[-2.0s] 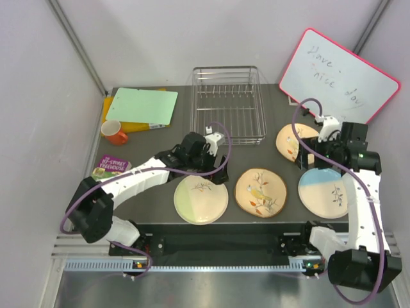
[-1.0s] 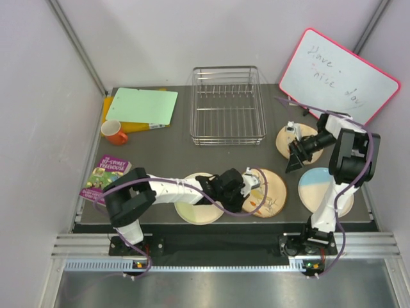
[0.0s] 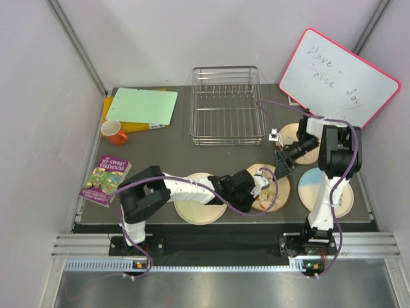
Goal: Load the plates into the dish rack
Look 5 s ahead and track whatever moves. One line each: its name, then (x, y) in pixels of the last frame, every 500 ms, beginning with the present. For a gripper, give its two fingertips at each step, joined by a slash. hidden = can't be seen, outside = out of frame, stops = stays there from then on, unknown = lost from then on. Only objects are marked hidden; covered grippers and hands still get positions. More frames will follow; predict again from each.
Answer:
tan bird plate: (266, 188) (265, 188) (266, 190) (268, 187) (262, 153) (252, 83) (247, 56) hidden hidden hidden hidden
robot's left gripper: (249, 210)/(249, 210) (252, 213)/(252, 213) (251, 215)/(251, 215) (216, 176)/(222, 183) (198, 159)/(205, 166) (175, 136)/(185, 140) (166, 137)/(176, 140) (165, 141)/(175, 144) (166, 143)/(176, 146) stops
robot's right gripper: (272, 180)/(273, 175) (266, 184)/(265, 179) (268, 185)/(268, 183) (278, 177)/(278, 177) (275, 149)/(275, 149) (265, 85)/(266, 84) (258, 54)/(259, 54) (262, 62)/(263, 62) (261, 74)/(262, 74) (256, 79)/(257, 79) (251, 88)/(252, 88)

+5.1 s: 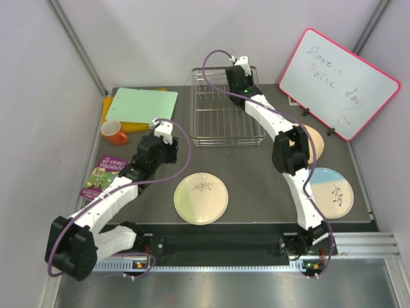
green and cream plate: (201, 199) (201, 199) (201, 199) (201, 199) (202, 198) (203, 197) (205, 195) (205, 172) (214, 122) (232, 70) (242, 72)
robot's left gripper: (166, 145)/(177, 148) (159, 150)/(171, 157) (162, 193)/(162, 193) (167, 208)/(167, 208) (175, 212)/(175, 212) (177, 214)/(177, 214) (181, 214)/(181, 214) (182, 199)/(182, 200) (157, 148)/(166, 157) (148, 147)/(159, 153) (155, 151)/(165, 158)
robot's right gripper: (249, 88)/(252, 88) (252, 83)/(271, 78) (228, 163)/(240, 158) (225, 184)/(236, 185) (219, 187)/(229, 188) (211, 189)/(217, 190) (210, 196)/(214, 196) (210, 181)/(210, 181) (216, 99)/(216, 99) (236, 75)/(237, 74) (242, 70)/(243, 70)

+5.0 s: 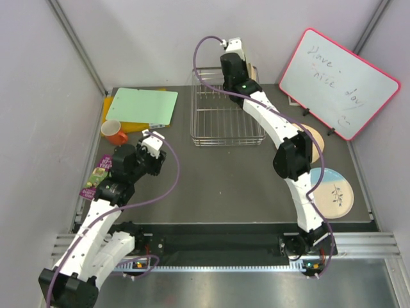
green and cream plate: (242, 72) hidden hidden hidden hidden hidden hidden hidden (245, 86) stops
robot's left gripper: (155, 151)/(165, 158) (157, 153)/(166, 160) (159, 154)/(168, 160) (162, 155)/(171, 162) (162, 158)/(171, 164) (163, 158)/(172, 164) (164, 159)/(172, 166) (163, 159)/(172, 166) (164, 159)/(173, 166) (183, 158)/(191, 171) (216, 173)/(220, 192)
robot's right gripper: (242, 70)/(243, 70) (238, 80)/(239, 79) (238, 83)/(239, 83) (238, 82)/(239, 81) (244, 75)/(245, 75) (247, 77)/(248, 77) (244, 80)/(245, 80) (242, 88)/(243, 87) (236, 73)/(247, 71) (312, 76)/(336, 74) (306, 134)/(321, 130)

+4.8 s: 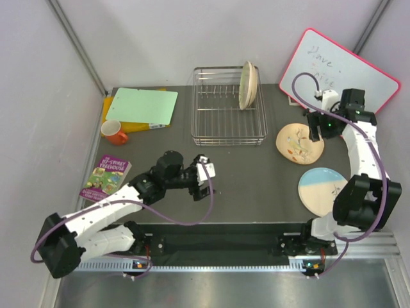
tan bird plate: (300, 144) (300, 144) (300, 144) (290, 154) (287, 156) (282, 164) (276, 173) (279, 181) (283, 184) (281, 185) (276, 184)
robot's left gripper: (211, 171)/(216, 190) (217, 173)/(223, 191) (219, 170)/(225, 187) (216, 173)/(222, 191) (218, 178)/(223, 195) (233, 185)/(238, 202) (245, 179)/(251, 194) (253, 184)/(260, 198) (254, 185)/(262, 199) (246, 181)/(255, 195) (246, 190)/(253, 202)
robot's right gripper: (311, 136)/(327, 132) (301, 125)/(314, 120) (302, 135)/(313, 131) (298, 152)/(306, 149) (291, 145)/(298, 142) (290, 156)/(294, 154) (278, 165)/(281, 163) (279, 170)/(281, 167) (280, 171)/(281, 169) (283, 170)/(283, 170) (278, 172)/(278, 172)

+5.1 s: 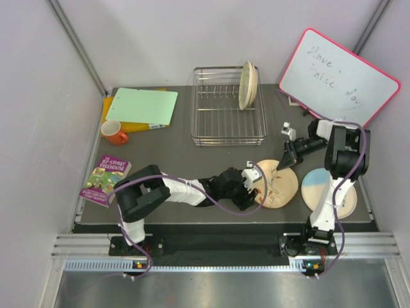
tan bird plate: (274, 184) (270, 180) (276, 184) (278, 186) (277, 189) (273, 189) (267, 169) (254, 142) (225, 90) (215, 68) (234, 56)
robot's left gripper: (247, 192)/(255, 204) (248, 192)/(257, 204) (250, 189)/(258, 202) (250, 189)/(258, 203) (247, 185)/(254, 198) (221, 173)/(234, 182) (220, 172)/(234, 180) (183, 122)/(196, 124) (173, 121)/(174, 121) (176, 123)/(177, 123) (180, 138)/(181, 138)
robot's right gripper: (277, 169)/(277, 169) (273, 166)/(274, 166) (273, 172)/(273, 172) (275, 174)/(275, 174) (275, 174)/(275, 174) (273, 175)/(273, 175) (269, 158)/(269, 157) (257, 129)/(258, 129) (235, 65)/(236, 65) (226, 48)/(227, 48) (243, 43)/(244, 43)

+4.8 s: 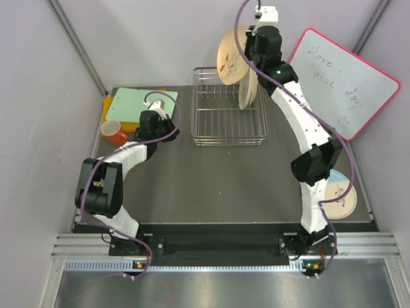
tan bird plate: (234, 56) hidden (236, 72) (234, 75) (234, 73) (235, 74) (234, 83) (237, 86) stops
robot's left gripper: (179, 131)/(179, 131) (180, 137)/(181, 137) (178, 141)/(183, 140) (178, 141)/(183, 140) (178, 141)/(184, 141) (179, 143)/(184, 142) (178, 146)/(184, 145) (175, 142)/(182, 142) (216, 157)/(223, 177) (260, 183)/(267, 198) (279, 184)/(286, 197)
robot's right gripper: (247, 42)/(247, 42) (238, 45)/(238, 45) (238, 59)/(239, 59) (237, 64)/(238, 63) (236, 58)/(236, 58) (236, 59)/(236, 59) (233, 73)/(234, 73) (232, 43)/(243, 39) (327, 98)/(353, 88) (336, 184)/(357, 176) (340, 199)/(360, 194)

